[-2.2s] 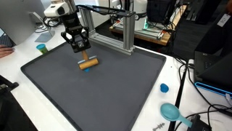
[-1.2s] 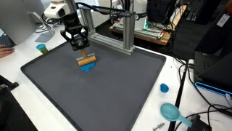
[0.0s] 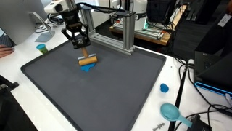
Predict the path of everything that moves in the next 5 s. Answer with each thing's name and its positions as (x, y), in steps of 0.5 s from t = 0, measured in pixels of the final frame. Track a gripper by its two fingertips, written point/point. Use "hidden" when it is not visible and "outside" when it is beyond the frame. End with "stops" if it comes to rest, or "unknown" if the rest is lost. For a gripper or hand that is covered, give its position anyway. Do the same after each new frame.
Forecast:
gripper: (78, 45)/(85, 43) (78, 46)/(86, 45) (79, 45)/(86, 44) (79, 44)/(86, 44) (76, 40)/(84, 39) (79, 42)/(87, 41) (79, 47)/(86, 46) (79, 48)/(86, 46) (78, 48)/(86, 47) (76, 48)/(84, 47) (76, 48)/(83, 47)

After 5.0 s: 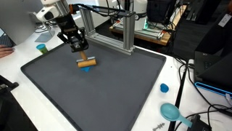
wooden roller with black grip block: (83, 56) (84, 56) (85, 55) (86, 53) (88, 50) (87, 47) (92, 37) (97, 26) (102, 23) (107, 25) (108, 22)
gripper: (76, 48)/(83, 47) (76, 49)/(83, 47) (78, 48)/(85, 47) (79, 46)/(86, 46) (81, 43)/(88, 43) (79, 40)/(85, 39) (77, 13)/(84, 13) (92, 10)/(98, 10) (95, 13)/(101, 14) (102, 13)/(108, 14) (103, 10)/(109, 10)

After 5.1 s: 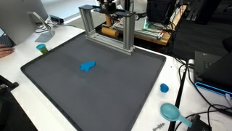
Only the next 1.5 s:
wooden roller with black grip block: (108, 22) (107, 19) (109, 16) (113, 15)
gripper: (103, 10)/(109, 10) (102, 7)/(107, 7) (104, 4)/(110, 4) (109, 2)/(115, 2)

